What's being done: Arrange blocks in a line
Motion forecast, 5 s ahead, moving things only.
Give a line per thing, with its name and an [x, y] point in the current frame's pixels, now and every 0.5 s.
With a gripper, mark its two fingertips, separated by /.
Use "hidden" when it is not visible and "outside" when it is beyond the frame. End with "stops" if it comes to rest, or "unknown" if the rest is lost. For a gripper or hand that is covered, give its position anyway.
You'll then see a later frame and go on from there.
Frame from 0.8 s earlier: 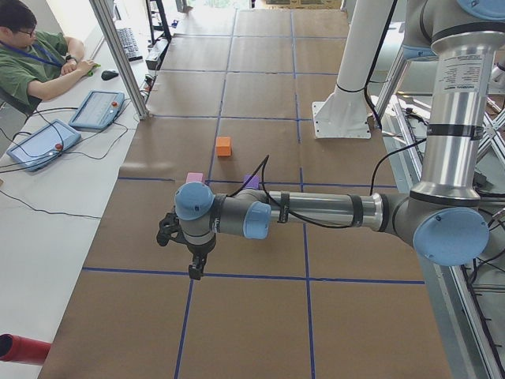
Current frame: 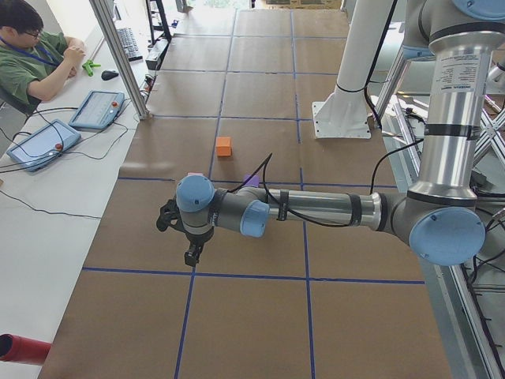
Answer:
orange block: [223, 146] hidden hidden [223, 146] [223, 146] [220, 150] [216, 154] [214, 162] [215, 178] [217, 183] [220, 183]
robot gripper: [191, 265]/[194, 256] [193, 210]/[195, 202] [204, 169]/[206, 162] [219, 146]/[220, 139] [223, 151]/[224, 144] [220, 156]/[221, 149] [217, 160]/[218, 153] [215, 169]/[216, 162] [215, 185]/[217, 178] [213, 189]/[214, 181] [209, 186]/[211, 178]

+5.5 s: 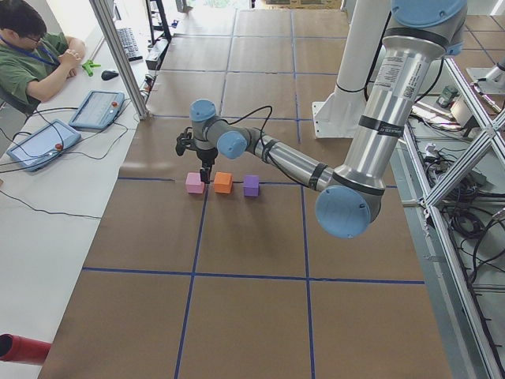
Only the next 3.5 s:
robot gripper: [204, 183]/[207, 175] [182, 228]/[186, 219] [185, 255]/[189, 246] [192, 281]/[195, 271] [194, 289]/[197, 279] stops

